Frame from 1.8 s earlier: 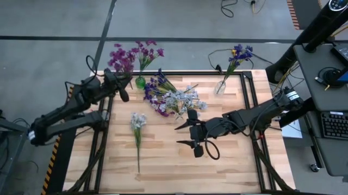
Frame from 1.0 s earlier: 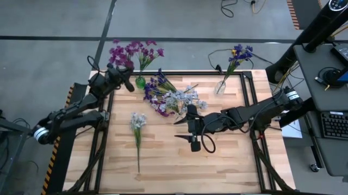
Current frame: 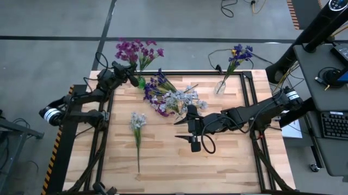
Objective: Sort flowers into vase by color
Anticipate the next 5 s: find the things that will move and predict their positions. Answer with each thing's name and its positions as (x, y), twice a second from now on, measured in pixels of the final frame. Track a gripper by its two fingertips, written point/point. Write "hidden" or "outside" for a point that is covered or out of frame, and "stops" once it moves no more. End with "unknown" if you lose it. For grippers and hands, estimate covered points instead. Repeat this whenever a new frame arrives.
magenta flower bunch: (129, 55) (129, 55) (129, 54) (131, 55) (137, 54) (149, 53) (150, 54) stops
robot's left gripper: (137, 65)/(137, 65) (136, 64)/(136, 64) (136, 65)/(136, 65) (137, 65)/(137, 66) (136, 66)/(139, 69) (135, 67)/(140, 71) (140, 70)/(143, 76) (140, 66)/(145, 72) (143, 63)/(147, 69) (143, 64)/(145, 67) (144, 65)/(144, 66)

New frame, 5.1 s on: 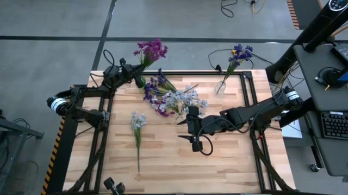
magenta flower bunch: (152, 55) (153, 54) (146, 53) (138, 49) (136, 47) (136, 46) (139, 46) (135, 50) (121, 60) (113, 82) (137, 98)
robot's left gripper: (144, 65)/(144, 65) (143, 64)/(143, 64) (138, 65)/(138, 65) (134, 62)/(134, 62) (135, 63)/(135, 63) (135, 62)/(135, 62) (137, 61)/(137, 61) (134, 64)/(134, 64) (125, 78)/(125, 78) (123, 98)/(123, 98) (138, 111)/(138, 111)
robot's right gripper: (178, 135)/(177, 125) (178, 135)/(177, 125) (178, 135)/(177, 125) (178, 135)/(177, 125) (178, 135)/(177, 125) (178, 135)/(178, 125) (178, 135)/(178, 125) (179, 135)/(178, 125) (180, 139)/(179, 129) (168, 140)/(167, 129) (164, 134)/(164, 122)

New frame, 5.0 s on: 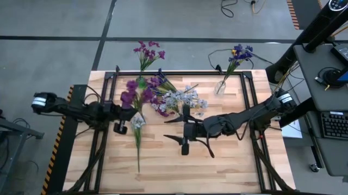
magenta flower bunch: (137, 98) (153, 109) (163, 112) (168, 115) (166, 120) (165, 124) (164, 121) (147, 109) (135, 92) (133, 71) (132, 61)
robot's left gripper: (138, 111)/(138, 111) (150, 119)/(150, 119) (161, 124)/(161, 124) (161, 125)/(161, 125) (163, 122)/(162, 130) (171, 123)/(170, 133) (170, 127)/(170, 128) (162, 123)/(162, 123) (140, 95)/(140, 95) (140, 85)/(140, 85) (137, 73)/(137, 73)
robot's right gripper: (164, 134)/(164, 122) (162, 132)/(163, 119) (160, 127)/(162, 113) (161, 123)/(162, 117) (161, 125)/(161, 125) (161, 128)/(161, 127) (162, 127)/(162, 122) (166, 128)/(166, 118) (173, 126)/(173, 115) stops

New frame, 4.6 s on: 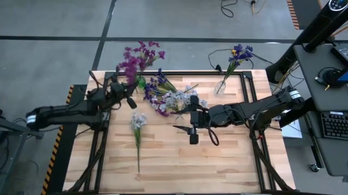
magenta flower bunch: (132, 67) (132, 59) (132, 51) (132, 50) (133, 50) (134, 50) (137, 51) (139, 53) (139, 56) stops
sparse magenta flower bunch: (148, 57) (148, 57) (148, 57) (148, 57) (148, 57) (148, 57) (149, 58) (150, 59) (152, 60) stops
robot's left gripper: (139, 82)/(139, 82) (137, 70)/(137, 70) (137, 64)/(137, 64) (139, 64)/(139, 64) (139, 64)/(139, 64) (138, 63)/(138, 63) (140, 65)/(140, 65) (141, 66)/(141, 66) (141, 67)/(142, 68) (137, 69)/(140, 73) (141, 83)/(142, 88)

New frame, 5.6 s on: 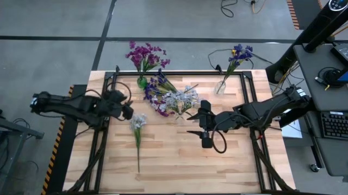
robot's left gripper: (128, 98)/(132, 101) (137, 106)/(140, 111) (149, 106)/(152, 111) (148, 101)/(153, 108) (143, 100)/(148, 107) (137, 99)/(141, 107) stops
robot's right gripper: (187, 131)/(187, 121) (189, 131)/(189, 120) (189, 131)/(189, 120) (191, 121)/(191, 109) (207, 71)/(211, 62) (203, 81)/(204, 73) (199, 84)/(200, 77) (197, 89)/(199, 82) (193, 87)/(195, 81) (187, 94)/(189, 88) (183, 96)/(185, 90)

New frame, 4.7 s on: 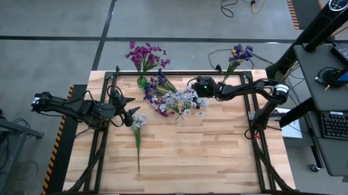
magenta flower bunch with long stem: (170, 103) (170, 103) (170, 103) (170, 103) (171, 103) (168, 100) (165, 97) (165, 91) (166, 83) (172, 71) (182, 56)
robot's right gripper: (186, 95)/(187, 89) (182, 96)/(183, 90) (180, 98)/(181, 89) (180, 95)/(181, 88) (181, 95)/(182, 88) (179, 97)/(180, 90) (179, 96)/(180, 93) (179, 93)/(179, 93) (180, 85)/(180, 85) (187, 76)/(187, 76) (199, 62)/(199, 62)

